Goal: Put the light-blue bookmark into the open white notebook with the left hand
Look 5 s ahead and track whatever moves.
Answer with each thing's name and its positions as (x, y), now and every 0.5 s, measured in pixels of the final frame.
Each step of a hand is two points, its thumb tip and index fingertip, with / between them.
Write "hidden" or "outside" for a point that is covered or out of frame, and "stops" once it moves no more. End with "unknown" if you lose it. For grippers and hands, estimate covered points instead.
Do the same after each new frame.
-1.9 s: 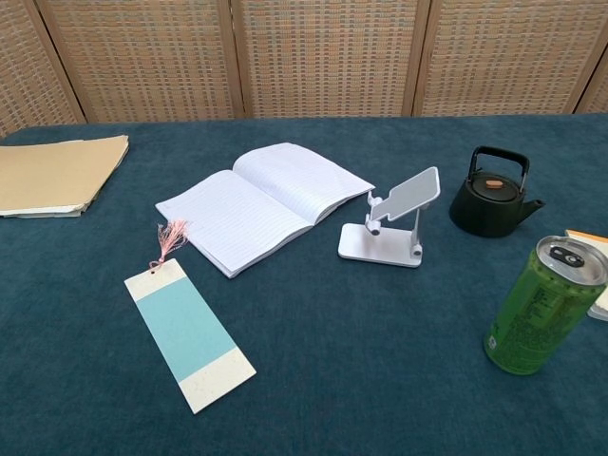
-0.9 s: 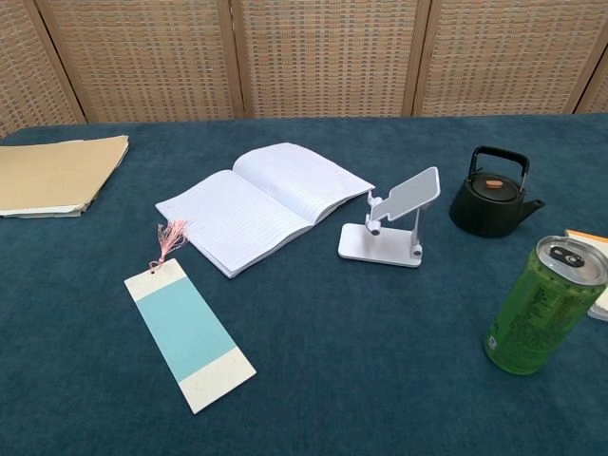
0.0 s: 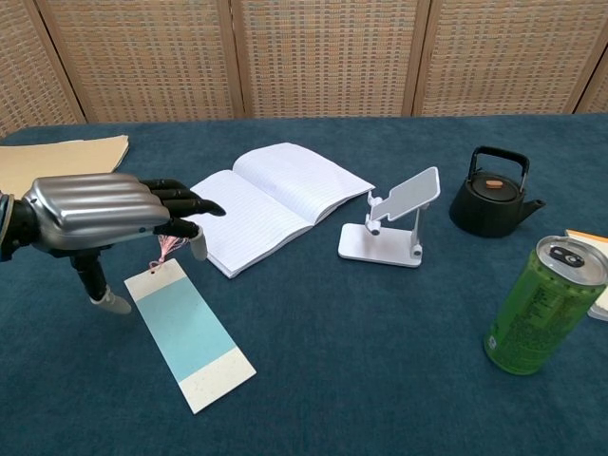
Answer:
light-blue bookmark with pink tassel: (188, 332) (188, 332) (188, 332) (188, 332) (188, 332) (188, 332) (190, 324) (197, 282) (203, 221) (203, 180) (200, 155)
five-fingered robot hand: (127, 310)/(201, 256) (139, 332)/(208, 289) (144, 345)/(213, 302) (149, 348)/(219, 306) (151, 350)/(218, 308) (152, 348)/(217, 309) (157, 337)/(219, 302) (165, 296)/(226, 261) (173, 237)/(227, 202) (177, 197)/(221, 163) (181, 174)/(219, 140)

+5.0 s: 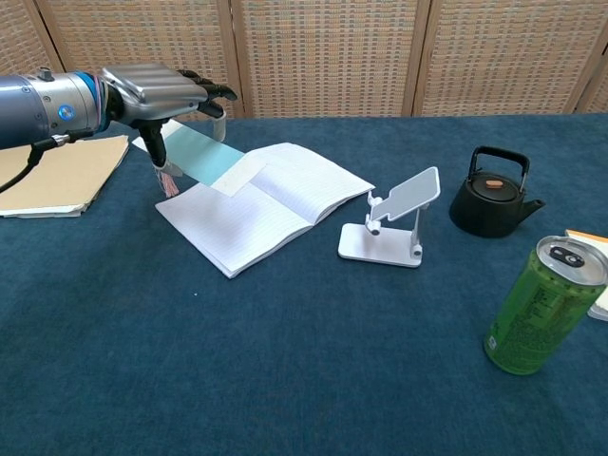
light-blue bookmark with pink tassel: (200, 155) (216, 148) (234, 160) (245, 194) (243, 202) (247, 202) (253, 199) stops
five-fingered robot hand: (181, 174)/(219, 140) (197, 166)/(234, 134) (215, 176)/(251, 146) (226, 209)/(262, 181) (225, 219)/(260, 192) (230, 218)/(264, 192) (236, 214)/(270, 188) (234, 212)/(283, 170) (221, 222)/(283, 168) (218, 209)/(275, 181) (227, 184)/(272, 194)

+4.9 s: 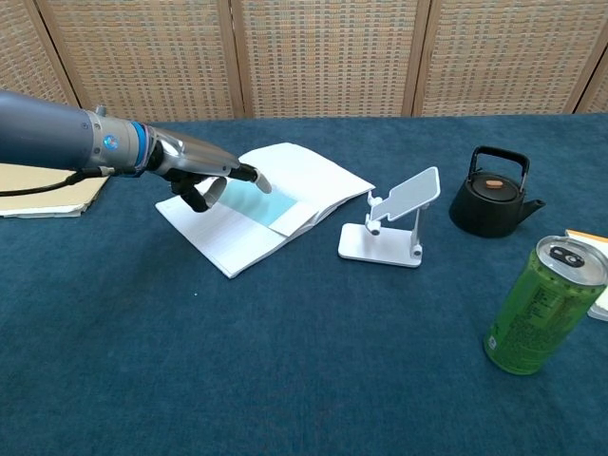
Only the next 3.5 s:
five-fingered robot hand: (223, 181)/(269, 191) (243, 194)/(285, 208) (226, 192)/(266, 208) (227, 197)/(264, 214) (225, 195)/(261, 213) (226, 193)/(262, 212) (228, 164)/(269, 149) (125, 159)/(158, 58)

